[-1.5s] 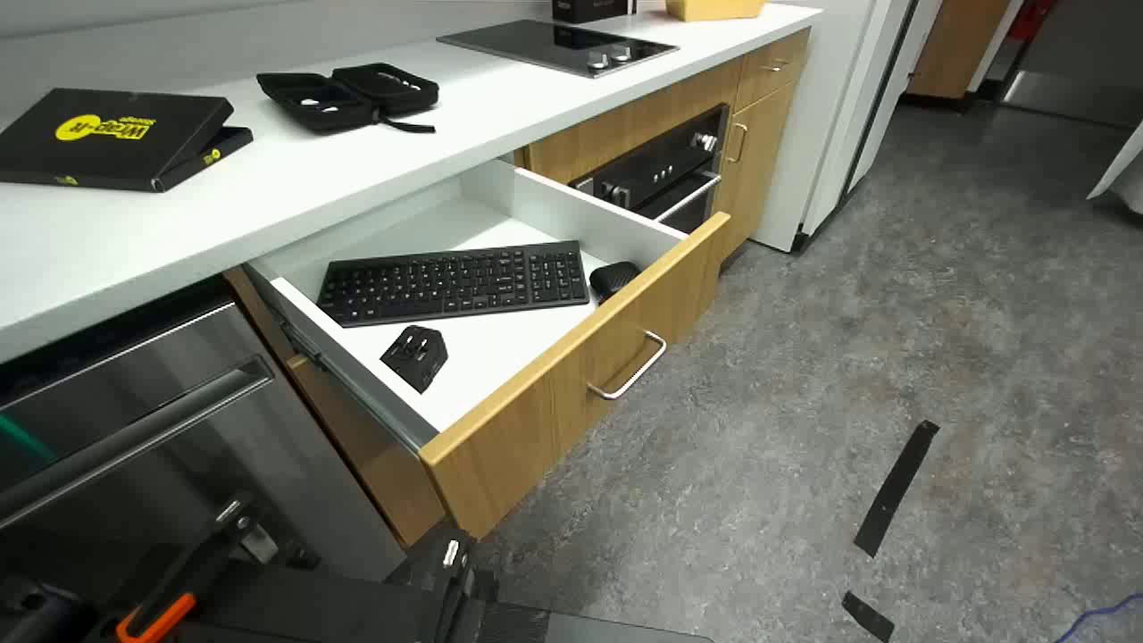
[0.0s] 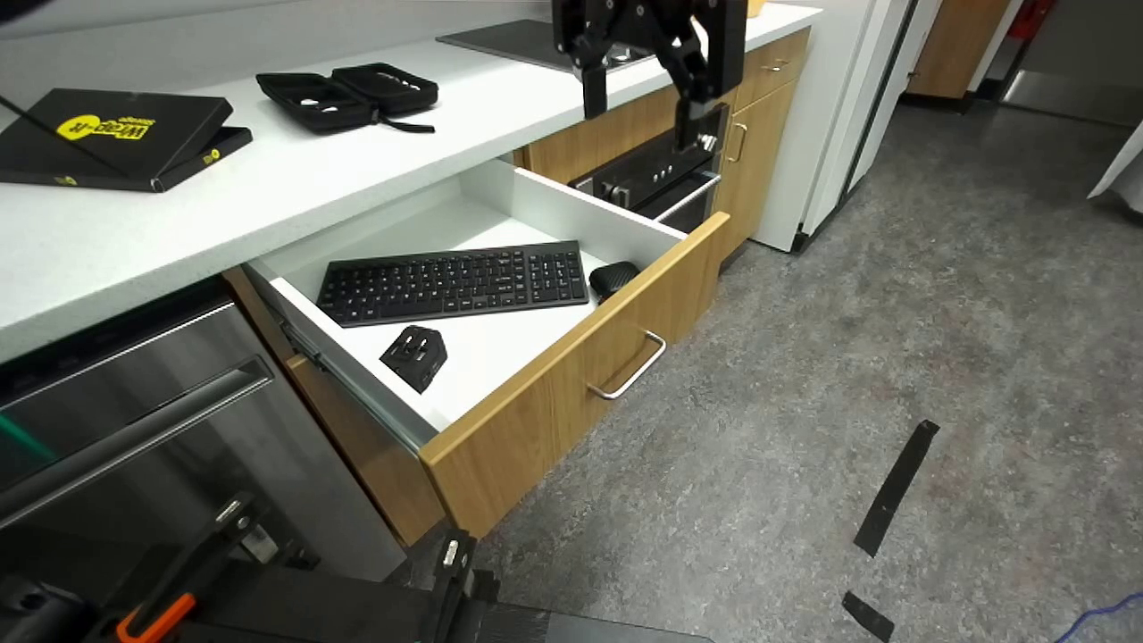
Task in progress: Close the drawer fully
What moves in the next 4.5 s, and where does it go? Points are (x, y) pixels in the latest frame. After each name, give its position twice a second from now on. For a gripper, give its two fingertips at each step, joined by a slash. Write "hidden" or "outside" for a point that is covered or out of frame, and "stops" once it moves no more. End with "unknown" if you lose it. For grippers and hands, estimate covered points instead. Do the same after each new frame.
wood-front drawer with metal handle: (507, 329) (507, 329) (507, 329) (507, 329) (498, 324) (439, 295) (409, 280) (408, 280) (392, 275) (377, 270)
black keyboard: (454, 282) (454, 282) (454, 282) (454, 282) (446, 279) (394, 251) (366, 234) (366, 234) hidden hidden
black computer mouse: (616, 282) (616, 282) (616, 282) (616, 282) (608, 278) (550, 250) hidden hidden hidden hidden
black power adapter: (414, 357) (414, 357) (414, 357) (414, 357) (408, 353) (355, 311) (325, 288) (325, 288) hidden hidden
black two-finger gripper: (595, 114)/(688, 145) (598, 123)/(689, 153) (697, 237)/(782, 273) (739, 325)/(805, 366) (699, 330)/(748, 372) (616, 283)/(655, 321) (587, 276)/(626, 312) (581, 281)/(617, 319) (535, 268)/(571, 305) (493, 255)/(529, 293)

